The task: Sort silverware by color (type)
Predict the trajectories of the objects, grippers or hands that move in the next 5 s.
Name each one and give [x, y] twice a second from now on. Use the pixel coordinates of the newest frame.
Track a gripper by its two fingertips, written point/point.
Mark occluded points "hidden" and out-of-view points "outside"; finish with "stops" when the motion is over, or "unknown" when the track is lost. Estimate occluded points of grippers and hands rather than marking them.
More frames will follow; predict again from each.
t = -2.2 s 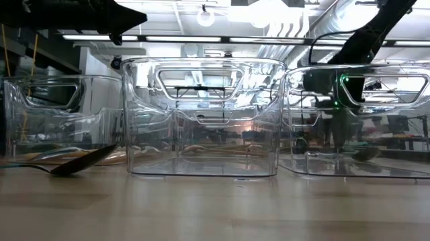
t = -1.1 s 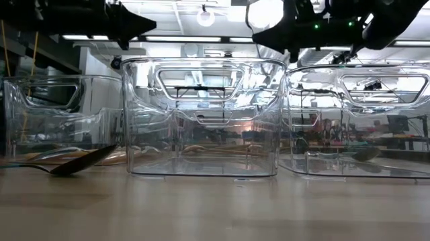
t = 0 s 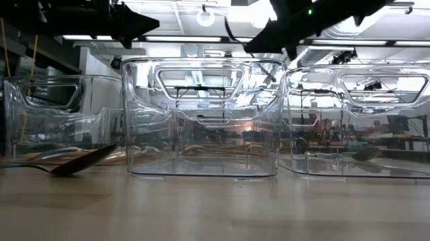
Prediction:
metal spoon with teal handle: [247, 52] [294, 70] [330, 110] [345, 138] [345, 153] [345, 159] stops
robot's right gripper: [246, 50]/[246, 50] [289, 70]/[289, 70] [323, 123]/[323, 123] [331, 149]/[331, 149] [330, 152]/[331, 152] [320, 140]/[326, 140] [318, 70]/[324, 72] [308, 89]/[313, 91] [265, 38]/[266, 43] [261, 40]/[262, 44] [261, 39]/[263, 43]

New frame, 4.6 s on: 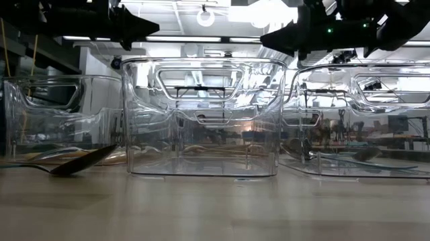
robot's left gripper: [159, 27]/[159, 27] [159, 27]/[159, 27] [159, 27]/[159, 27] outside [77, 14]/[77, 14] outside outside outside outside outside outside
robot's right gripper: [261, 40]/[262, 43] [261, 40]/[263, 43] [261, 40]/[263, 44] [261, 40]/[263, 44] [261, 47]/[262, 51] [261, 52]/[263, 56] stops

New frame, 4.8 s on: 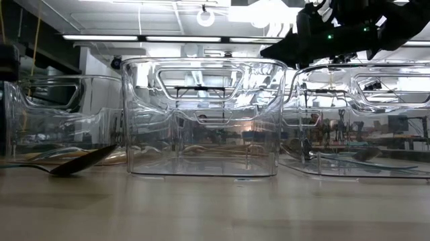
utensil with broad turquoise handle: hidden hidden hidden hidden hidden hidden [123, 4] [142, 14] [161, 24] [169, 28] [176, 31]
robot's left gripper: outside outside outside outside outside outside outside [165, 9]/[165, 9] [164, 13]/[164, 13] [164, 15]/[164, 15] [180, 22]/[180, 21]
robot's right gripper: [261, 55]/[263, 59] [261, 55]/[263, 59] [261, 55]/[263, 59] [261, 55]/[263, 59] [261, 55]/[263, 59] [261, 55]/[263, 59] [261, 54]/[263, 59] [259, 46]/[261, 51] [252, 33]/[254, 38] [249, 36]/[250, 41] [247, 28]/[247, 33]

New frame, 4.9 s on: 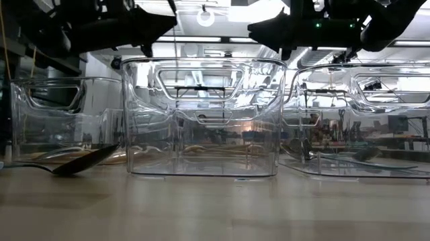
utensil with broad turquoise handle: [175, 31] [186, 34] [194, 37] [195, 38] [198, 39] [227, 35] [257, 28] [271, 39] [303, 64] [316, 78] [320, 85]
robot's left gripper: [176, 21]/[176, 21] [196, 24]/[196, 24] [196, 17]/[196, 17] [197, 20]/[197, 20] [197, 23]/[196, 20] [185, 26]/[183, 21] [162, 22]/[160, 17] [163, 25]/[161, 20] [163, 32]/[162, 27] stops
robot's right gripper: [248, 29]/[249, 35] [215, 26]/[215, 33] [190, 37]/[191, 43] [190, 36]/[190, 36] [192, 38]/[192, 38] [225, 38]/[225, 38] [255, 23]/[255, 24] [252, 30]/[252, 30] [286, 48]/[286, 48] [306, 87]/[306, 87] [306, 85]/[306, 85]

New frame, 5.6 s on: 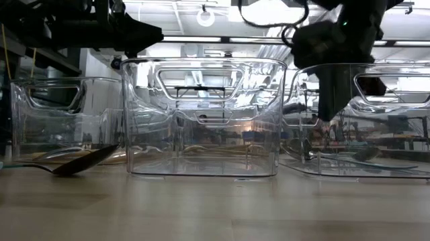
utensil with broad turquoise handle: [335, 116] [341, 145] [345, 154] stops
robot's left gripper: [163, 36]/[162, 32] [163, 36]/[162, 31] [163, 36]/[162, 31] [164, 37]/[162, 33] [161, 31]/[159, 26] [147, 19]/[145, 13] [147, 19]/[145, 14] [147, 21]/[145, 15] [147, 27]/[144, 21] stops
robot's right gripper: [324, 120]/[324, 120] [321, 145]/[321, 145] [322, 151]/[324, 152] [322, 142]/[328, 144] [322, 78]/[327, 82] [334, 78]/[339, 79] [272, 51]/[276, 55] [239, 72]/[242, 76] [253, 72]/[255, 76] [256, 53]/[257, 59] [256, 48]/[257, 54]

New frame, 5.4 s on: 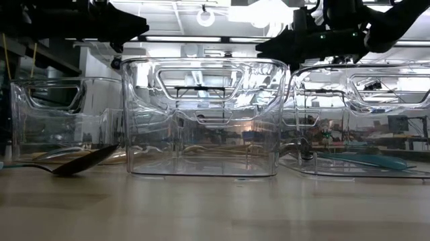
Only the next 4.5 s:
gray metal spoon: [353, 154] [353, 154] [353, 154] [353, 154] [353, 154] [353, 154] [353, 154] [353, 154] [353, 148] [355, 139]
robot's right gripper: [256, 49]/[257, 56] [256, 48]/[257, 54] [272, 70]/[278, 74] [339, 113]/[349, 112] [336, 118]/[345, 119] [338, 128]/[349, 129] [343, 151]/[353, 151] [347, 161]/[355, 161] [348, 156]/[348, 156] [341, 121]/[341, 121]

